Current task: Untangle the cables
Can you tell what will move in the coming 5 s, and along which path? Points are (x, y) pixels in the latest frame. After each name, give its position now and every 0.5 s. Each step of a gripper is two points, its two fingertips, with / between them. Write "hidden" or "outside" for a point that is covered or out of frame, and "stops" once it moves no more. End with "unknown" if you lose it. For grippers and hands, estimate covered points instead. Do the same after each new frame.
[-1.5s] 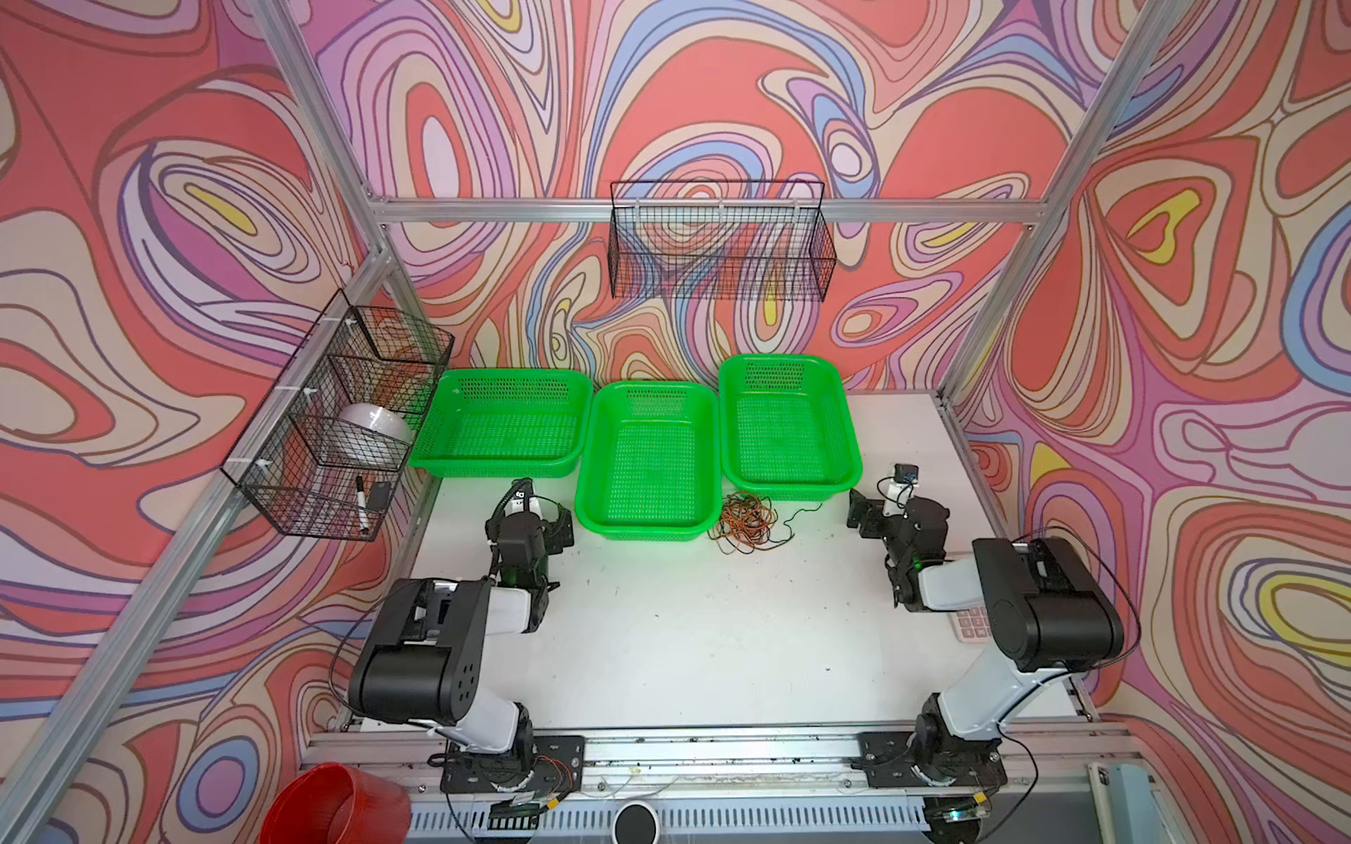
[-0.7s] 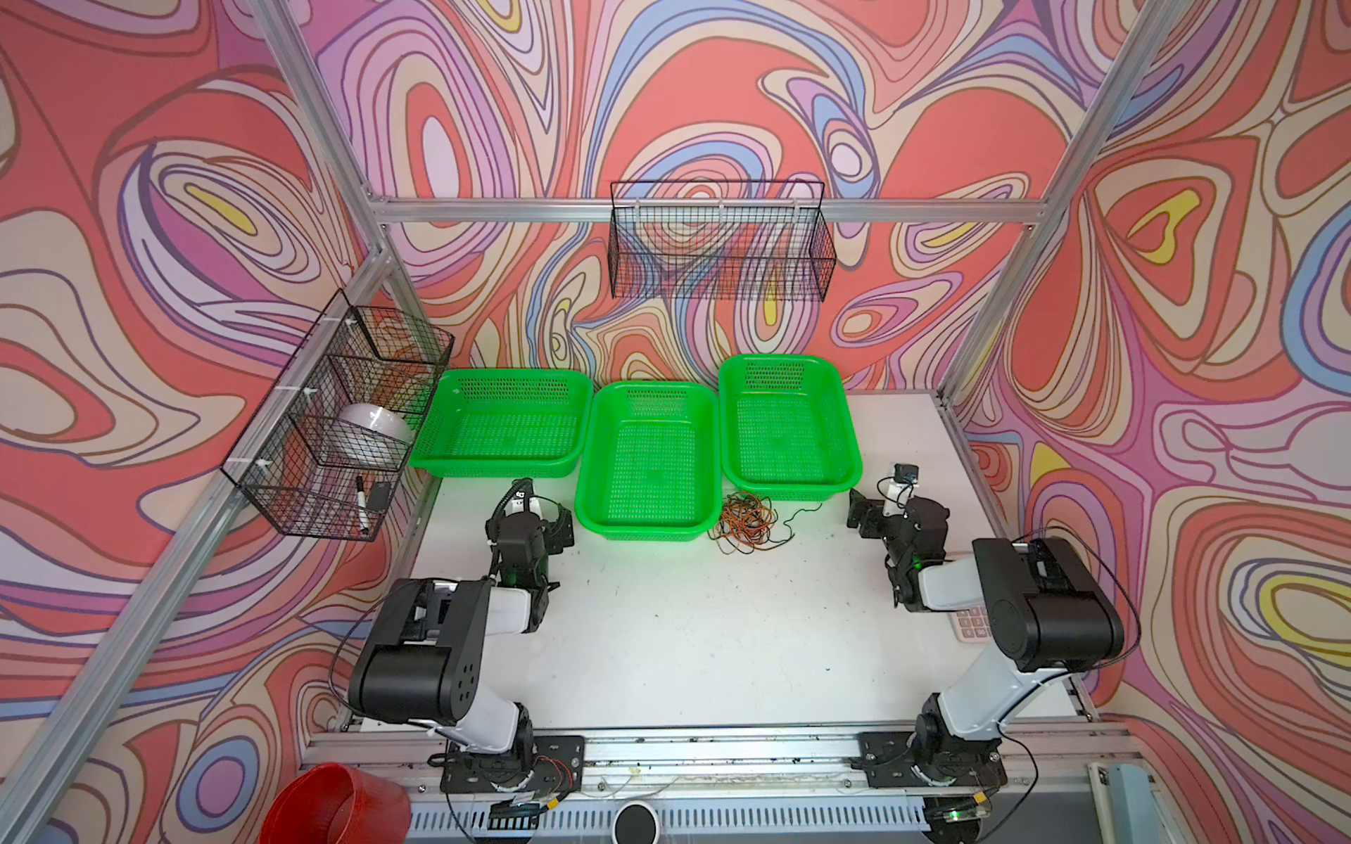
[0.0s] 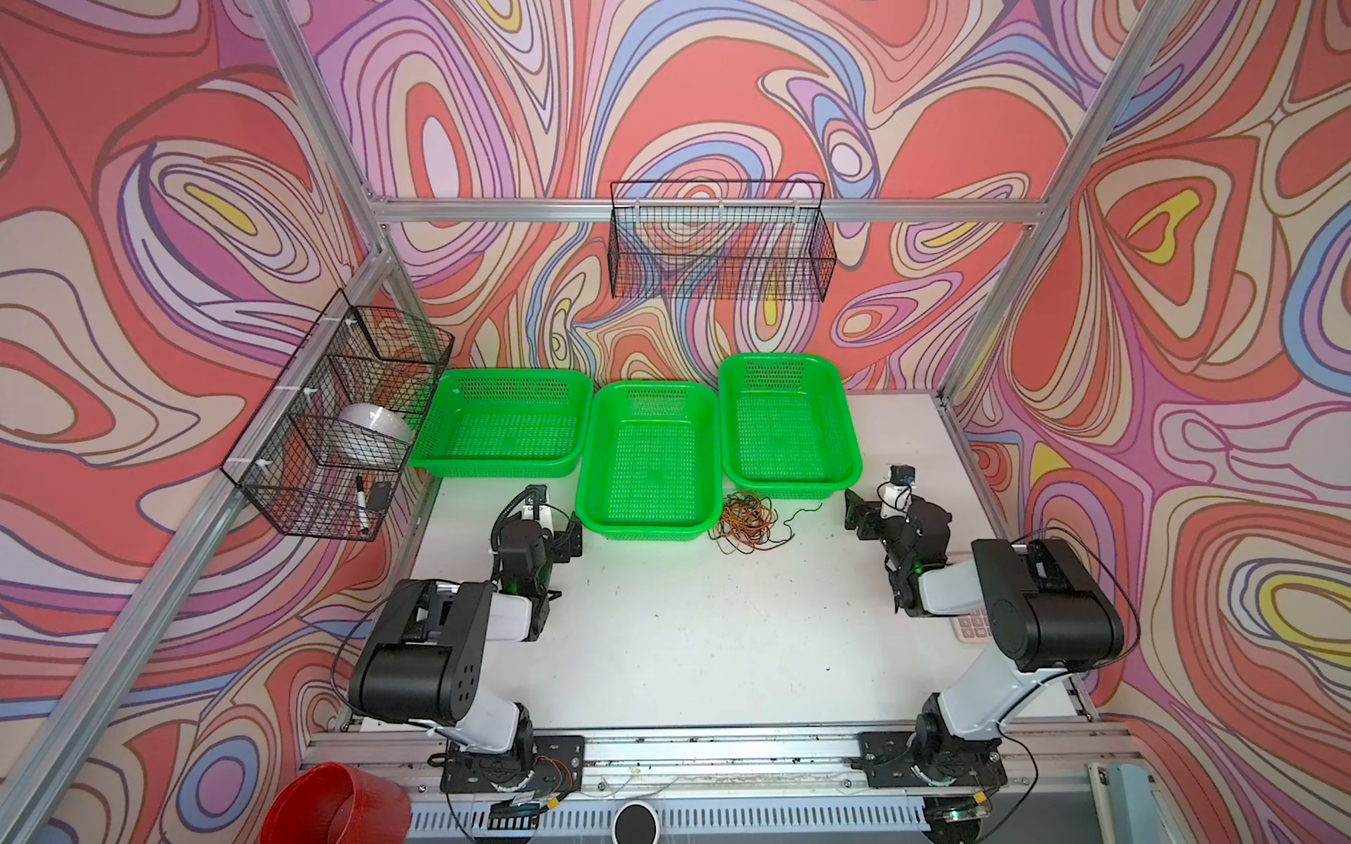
robot's left gripper: (523, 514)/(573, 515) (503, 494)/(557, 491) (571, 469)/(618, 480) (638, 489)/(680, 515) (677, 499)/(714, 533) (701, 507)/(735, 544) (705, 505)/(739, 541) (706, 502)/(737, 541) (705, 500)/(736, 541) (705, 500)/(736, 541) (732, 483)/(766, 525)
robot's right gripper: (847, 492)/(890, 491) (872, 461)/(910, 464) (795, 509)/(818, 513) (758, 510)/(775, 513) (752, 530)/(752, 530) (753, 548)/(768, 549) (778, 513)/(802, 520) (782, 530)/(804, 539) (777, 521)/(792, 526) (789, 524)/(789, 524) (814, 457)/(814, 457)

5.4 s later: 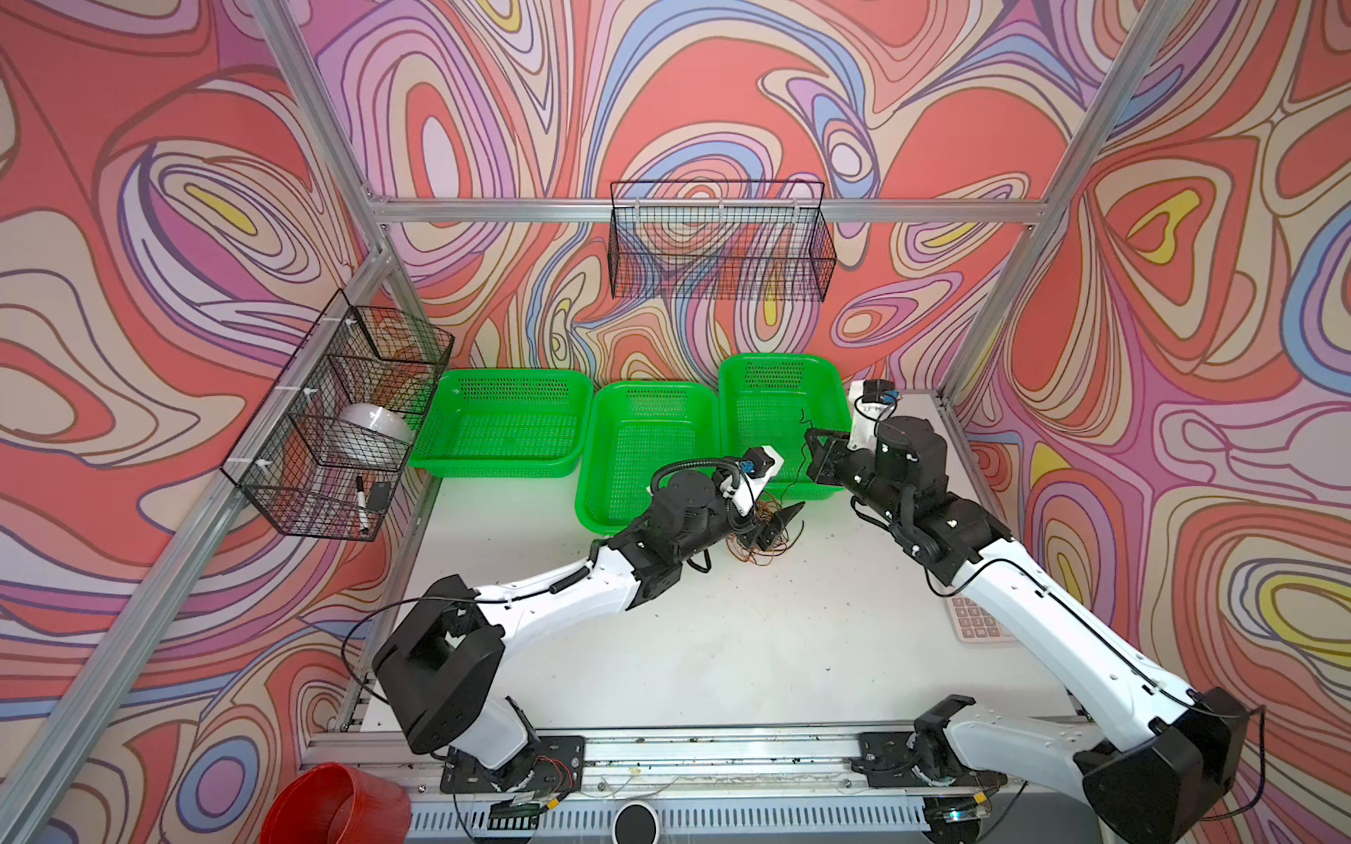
orange cable: (762, 534) (764, 540) (762, 542) (759, 542) (759, 547) (767, 557) (768, 563) stops
dark green cable: (777, 509) (781, 506) (777, 509) (769, 511) (766, 513) (775, 513) (780, 513) (783, 514) (780, 518) (756, 535) (739, 549)
black cable: (758, 534) (760, 538) (760, 540) (759, 542) (759, 546) (766, 555) (766, 565) stops
robot's left gripper: (766, 464)/(803, 504) (781, 455)/(816, 485) (806, 444)/(815, 452) (809, 434)/(810, 435) (811, 411)/(812, 412) (829, 387)/(830, 388) (845, 359)/(846, 360) (844, 346)/(845, 347) (835, 349)/(836, 350) (741, 421)/(742, 422) (667, 532)/(687, 538)
robot's right gripper: (808, 432)/(808, 432) (814, 423)/(814, 423) (809, 423)/(809, 423) (825, 434)/(857, 424) (791, 514)/(818, 504) (761, 504)/(782, 497) (757, 513)/(771, 510) (758, 519)/(781, 514) (767, 508)/(778, 502) (781, 512)/(781, 512) (765, 521)/(765, 521)

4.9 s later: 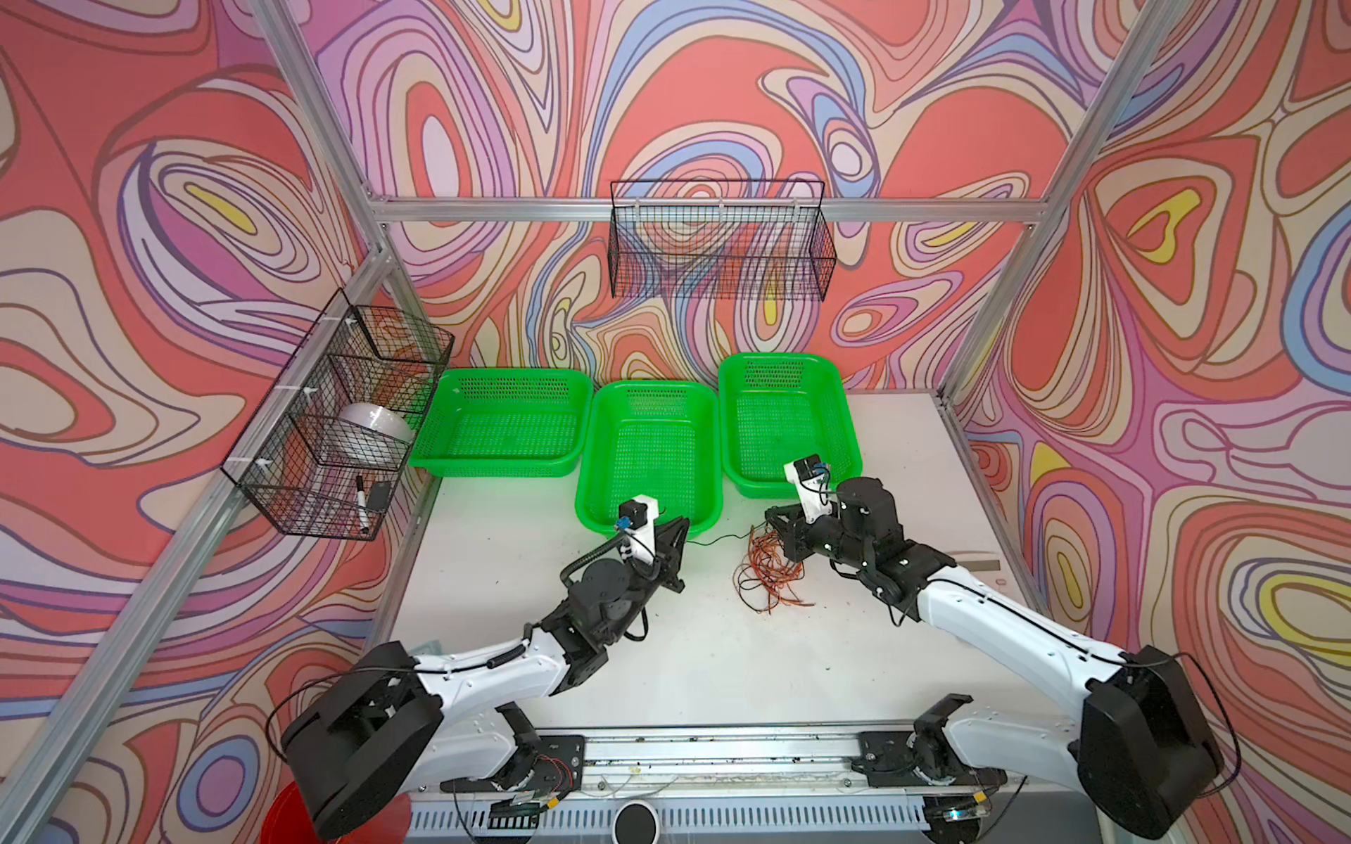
orange cable: (770, 570) (768, 565) (773, 568) (773, 568) (769, 569) (760, 557) (759, 545) (753, 552) (744, 562) (738, 557) (733, 552)
robot's left gripper: (684, 519)/(688, 520) (640, 519)/(687, 534) (718, 500)/(749, 532) (749, 506)/(772, 536) (765, 512)/(765, 513) (765, 500)/(765, 500) (752, 488)/(753, 489) (741, 473)/(742, 474) (744, 473)/(744, 474) (749, 468)/(750, 469) (755, 434)/(755, 435)
robot's right gripper: (767, 514)/(767, 514) (770, 516)/(770, 516) (760, 509)/(760, 509) (759, 510)/(759, 510) (759, 508)/(774, 503) (762, 531)/(779, 527) (774, 538)/(780, 537) (802, 546)/(806, 547) (775, 542)/(794, 539) (740, 556)/(762, 546) (746, 545)/(746, 545)

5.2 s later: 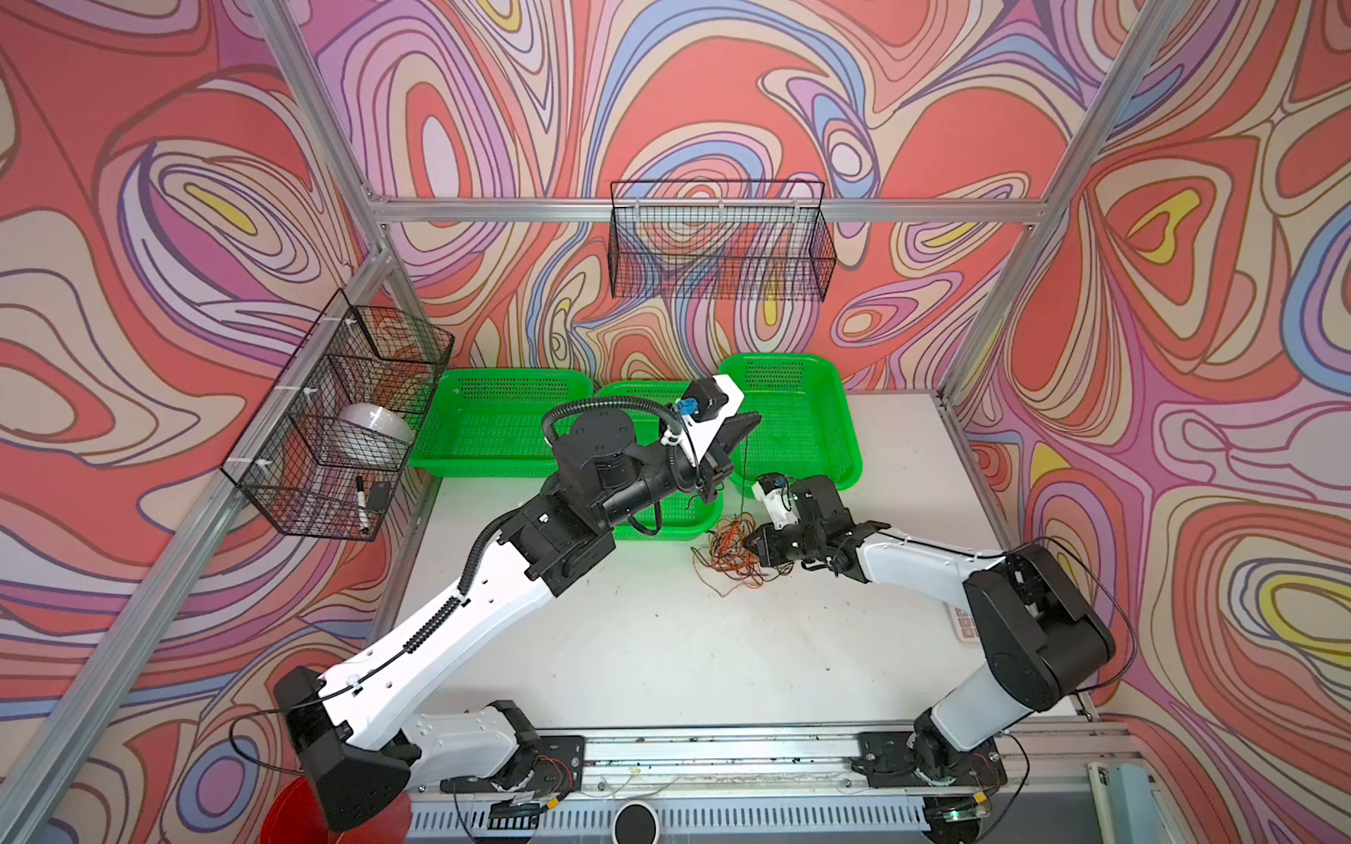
orange cable: (735, 551) (733, 560) (731, 570) (730, 574) (735, 567) (774, 538) (775, 546) (773, 552) (778, 550) stops
dark green cable: (733, 527) (737, 521) (738, 519) (734, 519) (727, 529) (738, 522) (735, 536) (733, 530) (733, 530) (735, 552) (714, 561)
black cable: (752, 559) (759, 567) (752, 573) (745, 576) (752, 569) (794, 557) (801, 565) stops
robot's left gripper: (758, 417)/(759, 418) (765, 397)/(765, 398) (773, 400)/(774, 401) (772, 403)/(773, 404) (744, 415)/(745, 416) (704, 474)/(704, 474) (689, 514)/(716, 539) (681, 498)/(724, 539) (643, 497)/(693, 532) (690, 528)/(719, 566) (740, 482)/(771, 514)
robot's right gripper: (745, 543)/(745, 543) (765, 544)/(783, 542) (747, 535)/(769, 518) (721, 538)/(731, 528) (739, 519)/(739, 519) (784, 487)/(784, 487) (782, 513)/(782, 513) (781, 517)/(781, 517) (787, 514)/(787, 514) (805, 503)/(805, 503) (795, 504)/(795, 504)

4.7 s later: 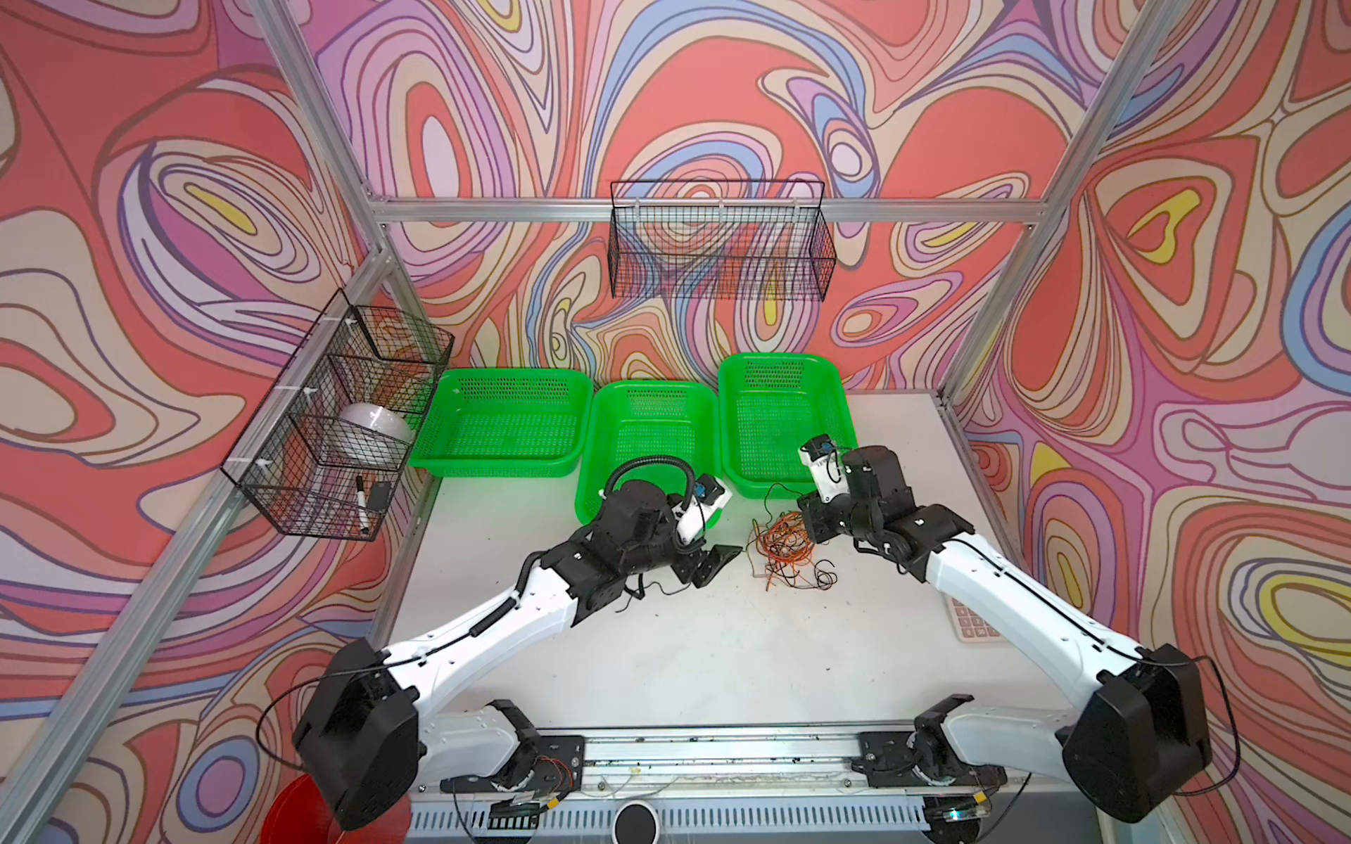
dark green cable: (718, 559) (711, 562) (707, 563) (707, 563) (707, 562) (708, 559) (708, 558) (704, 554) (712, 541) (742, 503) (737, 465)
black cable: (808, 568) (807, 569) (806, 570) (806, 570) (804, 571) (797, 575) (779, 584) (750, 584) (751, 580) (764, 571) (768, 572)
robot's left gripper: (710, 512)/(739, 549) (756, 476)/(785, 505) (772, 483)/(784, 494) (775, 489)/(788, 502) (782, 495)/(784, 497) (797, 493)/(797, 494) (800, 491)/(800, 492) (801, 470)/(802, 471) (787, 437)/(787, 438) (772, 424)/(773, 425) (771, 325)/(772, 326)
robot's right gripper: (800, 502)/(800, 502) (792, 505)/(792, 505) (792, 509)/(792, 509) (794, 507)/(794, 507) (794, 507)/(794, 507) (782, 529)/(801, 521) (778, 529)/(788, 525) (774, 524)/(774, 524) (779, 535)/(779, 535) (798, 516)/(798, 516) (808, 542)/(808, 542)

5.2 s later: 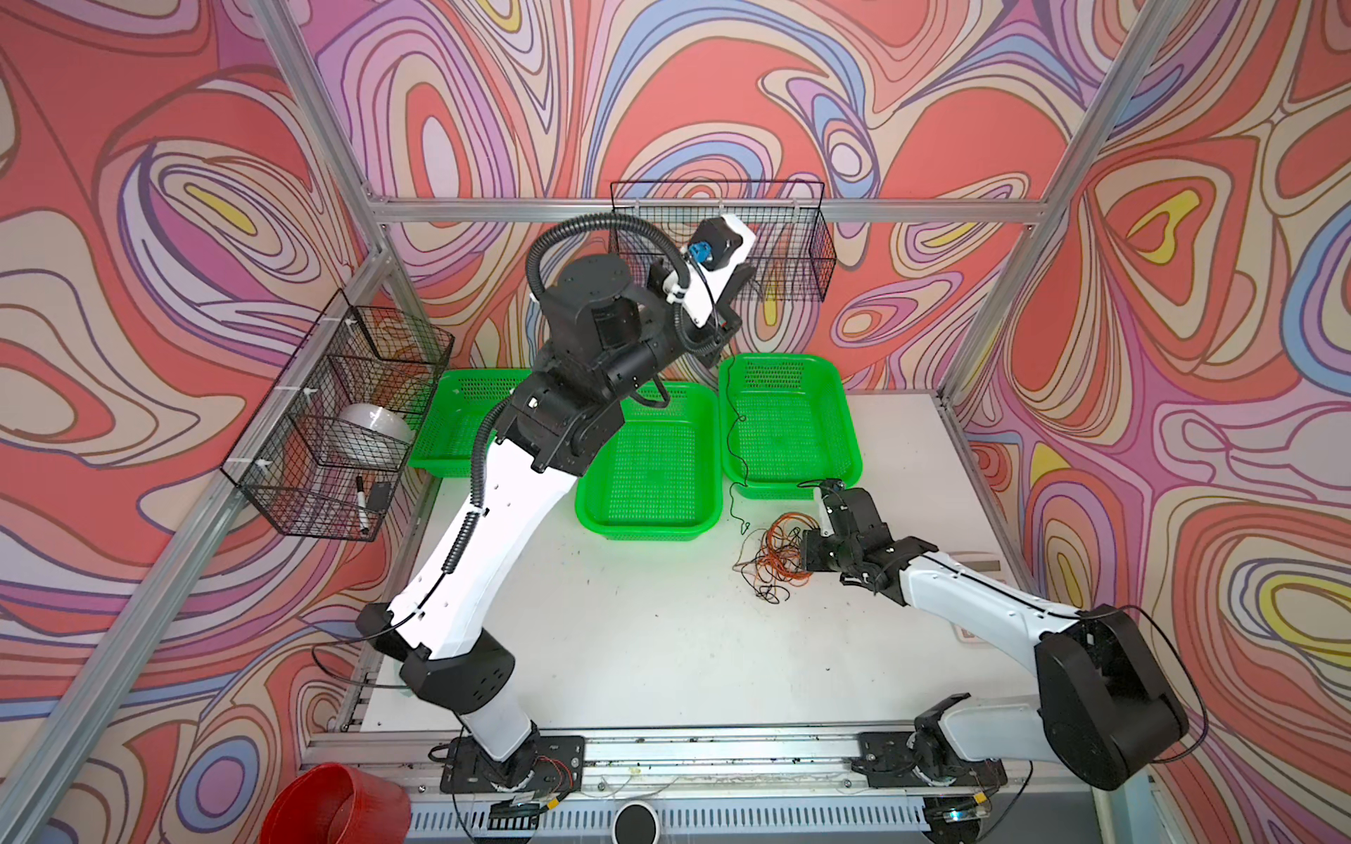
dark green cable: (735, 452) (695, 434) (668, 454) (658, 473) (655, 481) stops
black cable: (768, 574) (768, 574) (768, 574) (767, 574) (760, 577) (752, 576) stops
robot's left gripper: (751, 270)/(752, 271) (689, 246)/(690, 247) (665, 340)/(666, 341) (656, 416)/(671, 425) (635, 433)/(677, 459) (707, 532)/(724, 552) (729, 553)/(742, 568) (716, 504)/(731, 527) (739, 497)/(751, 519) (741, 516)/(754, 537) (735, 523)/(750, 546)
robot's right gripper: (806, 544)/(806, 544) (799, 541)/(799, 541) (792, 535)/(792, 535) (794, 531)/(794, 531) (788, 527)/(788, 527) (788, 524)/(788, 524) (787, 521)/(787, 521) (780, 525)/(780, 525) (774, 529)/(774, 529) (774, 515)/(774, 515) (774, 515)/(774, 515)

